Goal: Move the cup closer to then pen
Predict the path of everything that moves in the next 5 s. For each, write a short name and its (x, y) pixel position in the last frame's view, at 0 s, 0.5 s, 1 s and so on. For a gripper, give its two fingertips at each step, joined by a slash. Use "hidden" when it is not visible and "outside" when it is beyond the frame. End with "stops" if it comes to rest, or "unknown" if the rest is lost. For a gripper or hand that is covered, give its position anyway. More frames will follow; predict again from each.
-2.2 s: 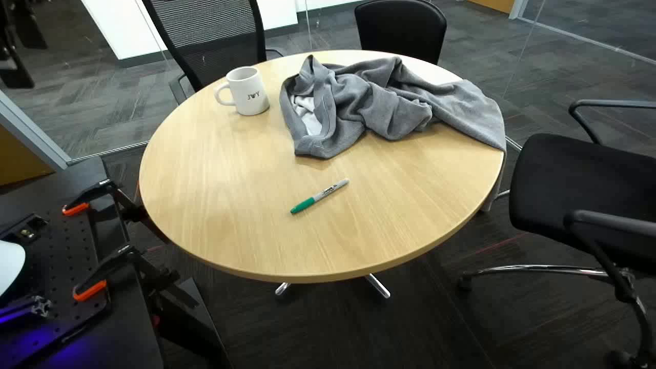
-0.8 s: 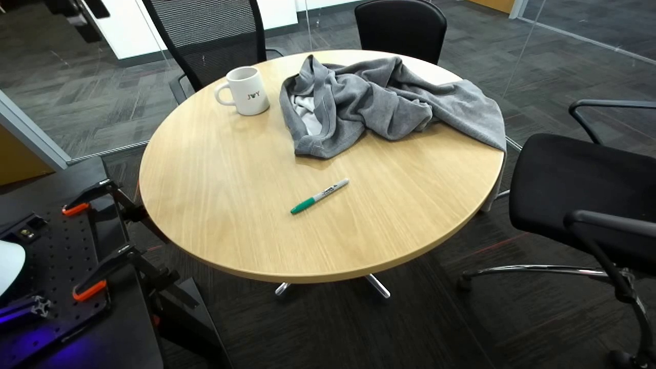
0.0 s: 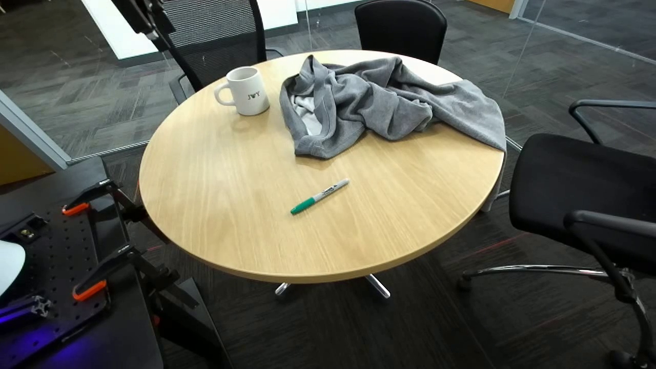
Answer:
gripper: (167, 48)/(172, 32) (203, 56)/(204, 41) (219, 71)/(219, 57) (223, 78)/(223, 64) (229, 84)/(228, 69) (247, 87)/(243, 71) (252, 93)/(248, 77) (252, 97)/(250, 88) (250, 93)/(250, 92) stops

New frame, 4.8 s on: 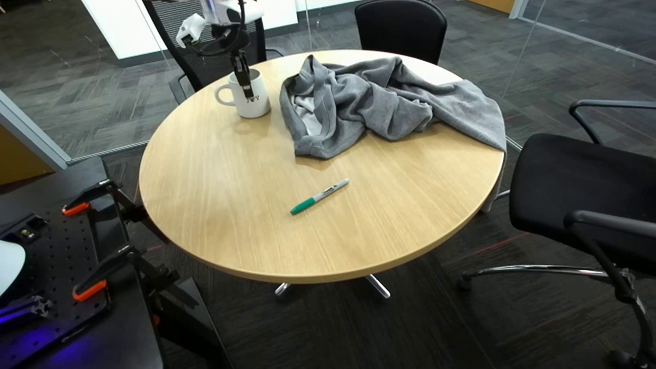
white mug: (246, 94) (248, 101) (247, 114) (249, 128) (252, 139) (255, 144) stops
gripper: (250, 96)/(250, 95) (250, 104)/(250, 103) (244, 118)/(245, 116) (239, 133)/(241, 132) (239, 147)/(241, 145) (239, 151)/(242, 149) (235, 153)/(243, 147) (227, 148)/(246, 133) (208, 130)/(238, 105) (188, 92)/(212, 65) (165, 67)/(186, 42)

